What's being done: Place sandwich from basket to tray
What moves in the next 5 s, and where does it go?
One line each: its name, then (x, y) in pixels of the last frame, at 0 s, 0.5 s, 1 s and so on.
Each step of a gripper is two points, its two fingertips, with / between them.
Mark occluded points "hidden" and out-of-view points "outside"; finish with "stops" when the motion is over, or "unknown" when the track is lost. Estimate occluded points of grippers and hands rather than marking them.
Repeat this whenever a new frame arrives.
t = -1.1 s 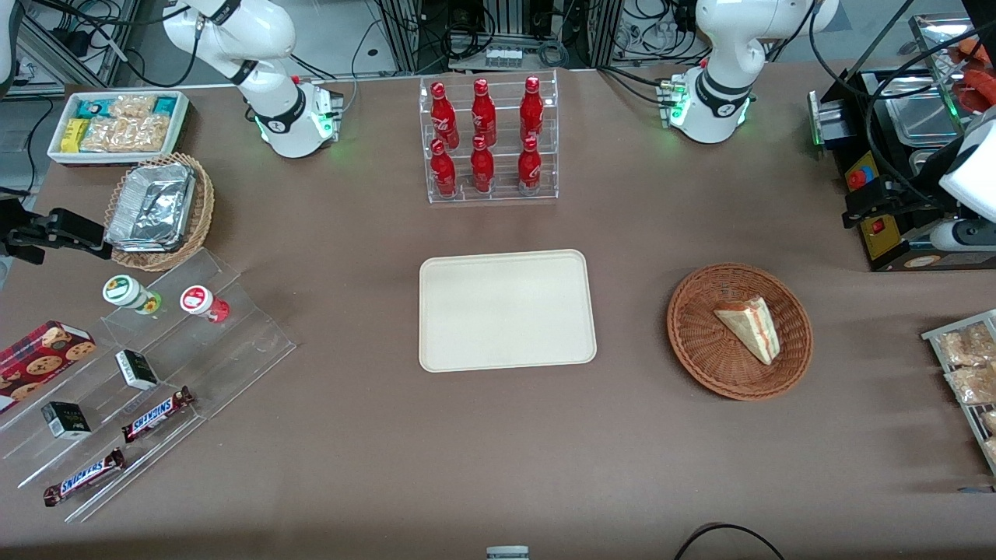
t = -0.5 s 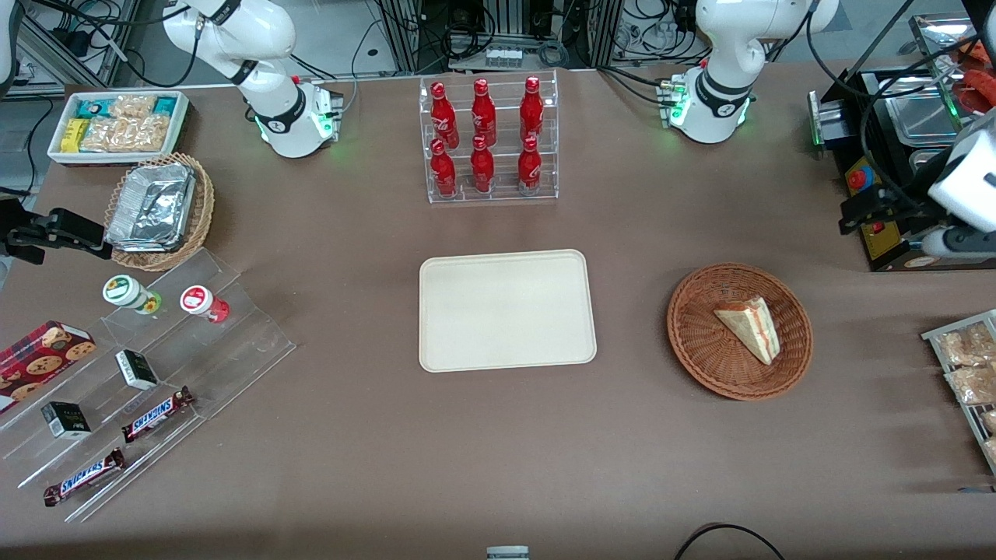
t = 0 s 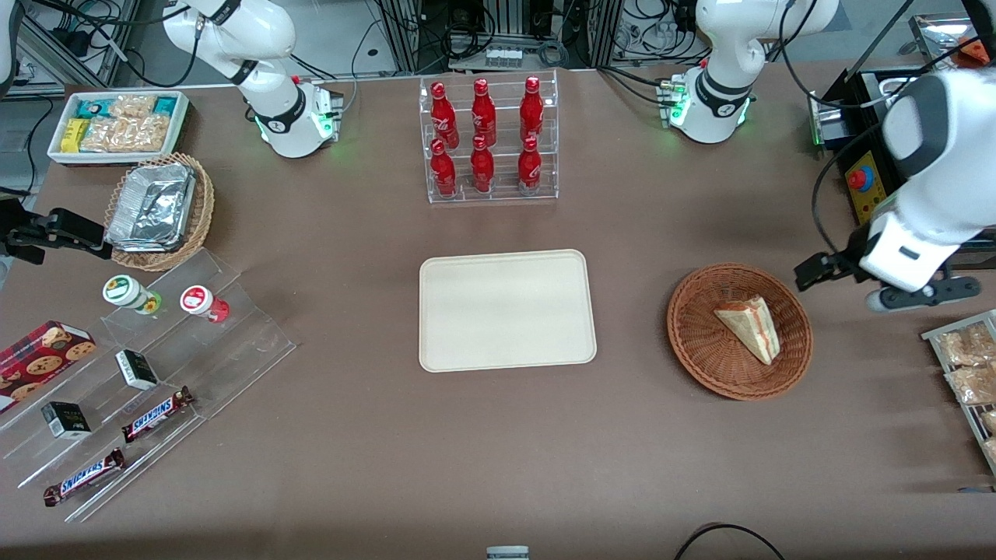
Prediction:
triangular sandwich: (750, 327) (750, 329) (750, 331) (750, 331) (750, 331) (754, 326) (716, 322) (635, 323) (554, 323) (528, 321) (517, 318)
gripper: (800, 288)/(851, 279) (764, 314)/(801, 294) (736, 327)/(769, 305) (738, 327)/(771, 304) (737, 322)/(761, 306) (753, 313)/(764, 307) (722, 305)/(730, 302) (611, 296)/(619, 295) (541, 295)/(549, 295) (508, 294)/(515, 294) (499, 291)/(517, 291)

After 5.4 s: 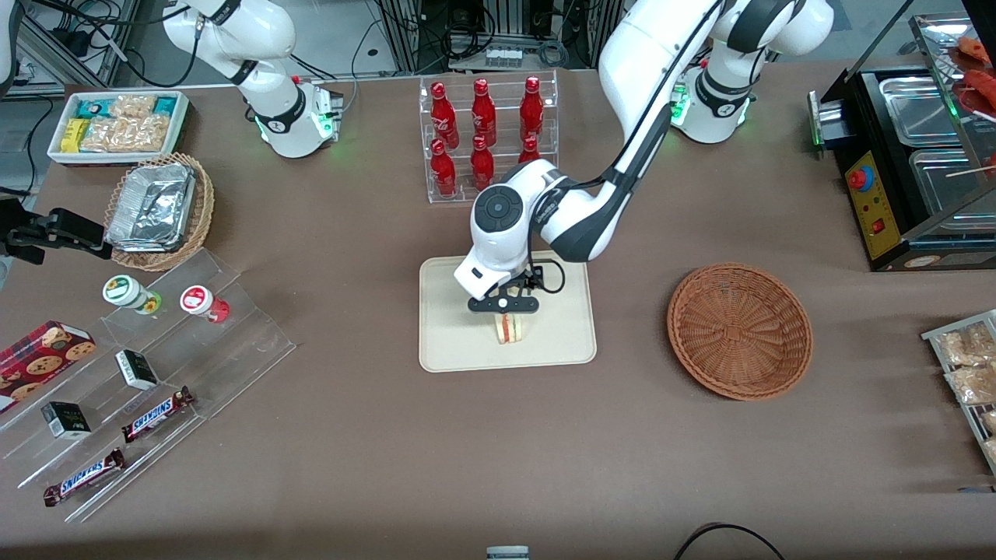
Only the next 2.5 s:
gripper: (486, 292)/(526, 291) (538, 290)/(586, 282) (646, 280)/(700, 266) (730, 272)/(787, 258) (807, 244)/(867, 236) (840, 222)/(902, 220)

